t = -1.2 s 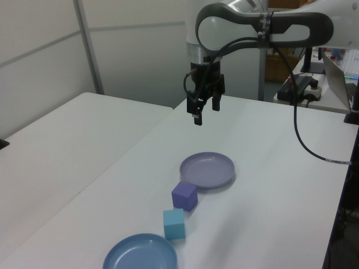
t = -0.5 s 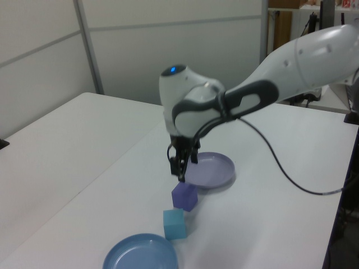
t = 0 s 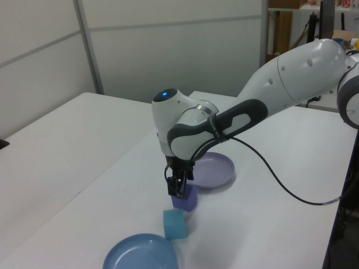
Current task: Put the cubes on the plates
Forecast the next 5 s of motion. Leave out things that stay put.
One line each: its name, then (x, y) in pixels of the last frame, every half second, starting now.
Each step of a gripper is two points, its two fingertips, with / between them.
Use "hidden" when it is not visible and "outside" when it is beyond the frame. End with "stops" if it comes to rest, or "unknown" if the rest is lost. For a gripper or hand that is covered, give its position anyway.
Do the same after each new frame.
purple cube: (185, 197) (185, 197) (186, 183) (200, 162) (203, 166) stops
light blue cube: (174, 224) (174, 224) (174, 224) (174, 224) (174, 224) (174, 224) (174, 224) (174, 223) (170, 218) (156, 234) (146, 252)
gripper: (191, 180)/(181, 199) (192, 190)/(185, 204) (191, 173)/(184, 185) (209, 158)/(202, 167) (208, 152)/(195, 165) (182, 176)/(171, 193) (173, 206)/(167, 228) (175, 210)/(171, 230) (175, 207)/(170, 221) (154, 228)/(144, 242) (152, 242)/(140, 260)

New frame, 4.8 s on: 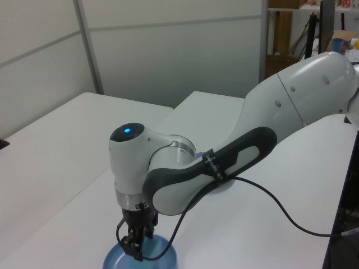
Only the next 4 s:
gripper: (149, 242)/(139, 258) (153, 235)/(136, 259) (179, 166)/(159, 185) (209, 132)/(190, 147) (217, 127)/(197, 141) (217, 126)/(200, 141) stops

